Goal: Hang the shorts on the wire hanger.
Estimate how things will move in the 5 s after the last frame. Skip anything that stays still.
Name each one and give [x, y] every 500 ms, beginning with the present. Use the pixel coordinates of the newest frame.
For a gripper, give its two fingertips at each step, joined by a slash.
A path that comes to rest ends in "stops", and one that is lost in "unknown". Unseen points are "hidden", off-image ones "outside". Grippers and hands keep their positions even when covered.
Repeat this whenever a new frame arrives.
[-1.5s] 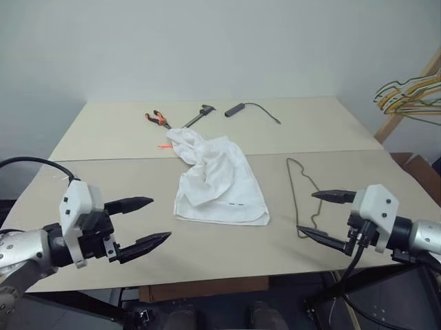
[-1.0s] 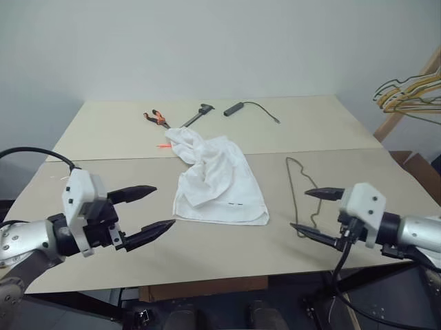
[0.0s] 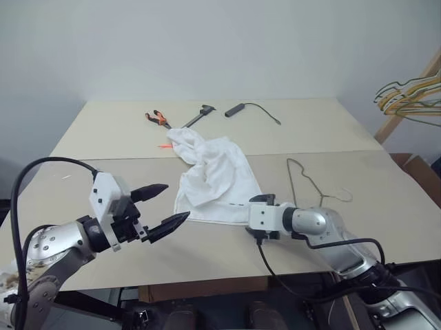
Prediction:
white shorts: [216, 180] [204, 180] [193, 180] [184, 180] [179, 182] [174, 184] [169, 184] [159, 187] [158, 197] [153, 198] [153, 198]
green wire hanger: [310, 197] [308, 197] [307, 198] [305, 198] [301, 197] [298, 196] [294, 195] [295, 195] [305, 199] stops
left gripper: [169, 186]/[190, 212] [167, 184]/[189, 210] [166, 182]/[188, 209] [168, 185]/[189, 211] [179, 202]/[196, 224] [189, 219]/[203, 237] [187, 222]/[191, 228] [162, 229]/[164, 232] [130, 232]/[132, 236] stops
right gripper: [248, 200]/[245, 228] [220, 204]/[218, 223] [192, 208]/[190, 218] [186, 206]/[184, 221] [223, 202]/[221, 219] [260, 198]/[258, 218] [260, 200]/[260, 220] [236, 181]/[235, 201] [216, 177]/[214, 195] [206, 177]/[204, 195] [204, 187]/[203, 190]

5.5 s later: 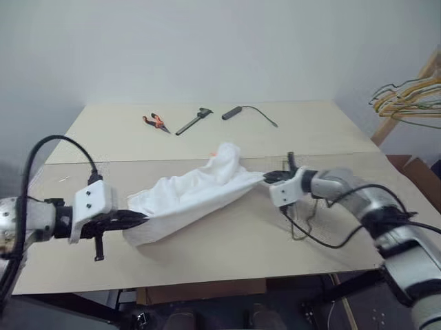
white shorts: [191, 197] [201, 162] [209, 77] [207, 135] [196, 184] [190, 209] [189, 219] [193, 219] [193, 219] [190, 221] [182, 224]
green wire hanger: [306, 199] [291, 191] [299, 193] [287, 190] [288, 191] [288, 191] [293, 193] [304, 193] [313, 192] [313, 177] [264, 153]
left gripper: [147, 217]/[149, 219] [155, 125]/[156, 128] [141, 28]/[142, 30] [152, 129]/[153, 132] [147, 236]/[148, 239] [154, 284]/[154, 287] [158, 283]/[145, 314] [168, 237]/[163, 272] [188, 195]/[195, 227] [204, 165]/[217, 193] [206, 156]/[218, 180]
right gripper: [263, 176]/[264, 179] [262, 123]/[262, 126] [285, 54]/[284, 57] [264, 140]/[264, 144] [258, 190]/[260, 194] [261, 214]/[263, 219] [265, 214]/[268, 236] [287, 216]/[290, 236] [305, 218]/[307, 227] [320, 199]/[321, 203] [300, 155]/[301, 159]

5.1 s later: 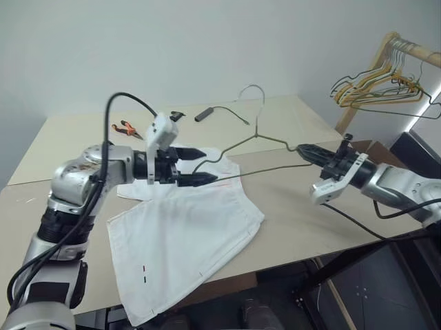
white shorts: [181, 224] [181, 224] [177, 225] [178, 225] [191, 221] [191, 221] [191, 221] [194, 220] [195, 219] [196, 218] [199, 217]
green wire hanger: [254, 148] [246, 150] [247, 146] [245, 159] [245, 166] [245, 168] [264, 170] [297, 177] [303, 194] [296, 196] [277, 184]
left gripper: [207, 155]/[218, 177] [216, 177]/[221, 191] [214, 180]/[215, 183] [207, 188]/[208, 190] [206, 191]/[207, 194] [205, 190]/[206, 197] [194, 173]/[199, 193] [180, 160]/[189, 192] [185, 178]/[189, 213] [183, 184]/[187, 221] [183, 186]/[186, 224]
right gripper: [296, 146]/[297, 150] [288, 142]/[289, 146] [288, 139]/[288, 143] [279, 151]/[273, 179] [283, 170]/[282, 192] [278, 182]/[277, 189] [292, 199]/[291, 202] [312, 224]/[311, 227] [312, 242]/[311, 244] [310, 247]/[310, 249] [287, 225]/[286, 227]

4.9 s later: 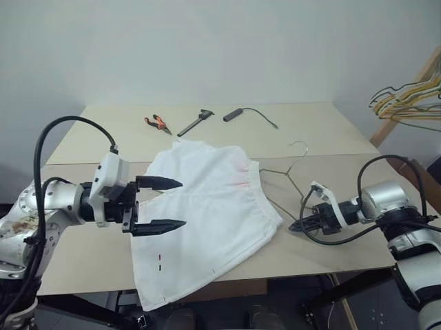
white shorts: [200, 217] [198, 217] [199, 214] [198, 205] [192, 212] [190, 216] [190, 217] [188, 216] stops
green wire hanger: [280, 185] [268, 180] [264, 168] [243, 144] [221, 155] [218, 159] [218, 157] [212, 144] [211, 140] stops
left gripper: [183, 185]/[186, 223] [183, 190]/[187, 228] [181, 189]/[186, 228] [166, 154]/[172, 193] [154, 129]/[159, 164] [169, 153]/[175, 175] [177, 171]/[180, 178] [174, 172]/[177, 175] stops
right gripper: [289, 227]/[289, 230] [276, 215]/[276, 219] [272, 203]/[272, 206] [266, 177]/[266, 179] [258, 182]/[257, 185] [258, 190]/[257, 192] [259, 183]/[256, 196] [278, 190]/[267, 208] [267, 191]/[255, 206] [259, 194]/[250, 204] [251, 196]/[237, 210]

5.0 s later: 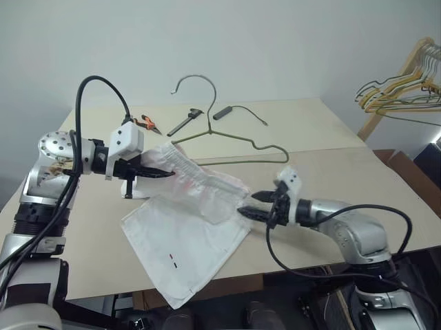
white shorts: [186, 217] [187, 219] [196, 217] [199, 216] [201, 215] [201, 215] [204, 215] [206, 216] [209, 218] stops
green wire hanger: [210, 139] [210, 144] [198, 153] [191, 157] [189, 159] [187, 158] [191, 154] [194, 166] [198, 182] [206, 174] [209, 177]
left gripper: [173, 171]/[176, 174] [173, 175]/[176, 178] [161, 183]/[163, 186] [155, 186]/[158, 188] [154, 188]/[157, 190] [156, 192]/[158, 195] [159, 189]/[162, 192] [159, 198]/[161, 201] [157, 208]/[160, 210] [167, 197]/[170, 199] [169, 197]/[172, 200]
right gripper: [251, 196]/[237, 210] [235, 203]/[232, 206] [258, 187]/[256, 189] [264, 183]/[262, 186] [267, 181]/[265, 184] [267, 180]/[265, 183] [268, 181]/[266, 183] [270, 180]/[267, 183] [268, 177]/[266, 180] [276, 169]/[260, 188] [259, 153]/[248, 175]

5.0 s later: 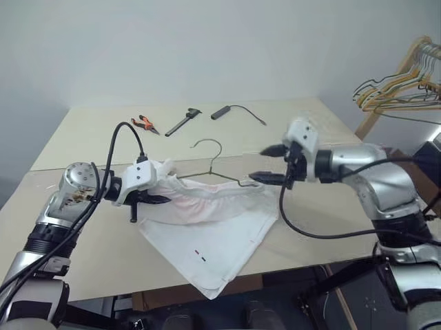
white shorts: [207, 221] [208, 221] [209, 221] [214, 221] [233, 232] [231, 236] stops
green wire hanger: [209, 177] [213, 179] [218, 181] [233, 188] [262, 204] [258, 204] [248, 200] [242, 197] [246, 197] [245, 195] [246, 203]
left gripper: [169, 197]/[172, 200] [172, 195]/[175, 199] [170, 171]/[179, 195] [161, 147]/[174, 173] [163, 174]/[170, 201] [181, 199]/[176, 228] [171, 208]/[169, 227] [155, 215]/[158, 223] [152, 213]/[154, 220] [154, 207]/[157, 213] [153, 199]/[156, 206]
right gripper: [259, 153]/[248, 175] [225, 165]/[219, 177] [198, 176]/[196, 179] [214, 182]/[212, 186] [238, 199]/[237, 202] [235, 201]/[234, 205] [226, 199]/[224, 202] [221, 196]/[219, 199] [227, 196]/[226, 200] [226, 192]/[225, 195] [229, 198]/[227, 200]

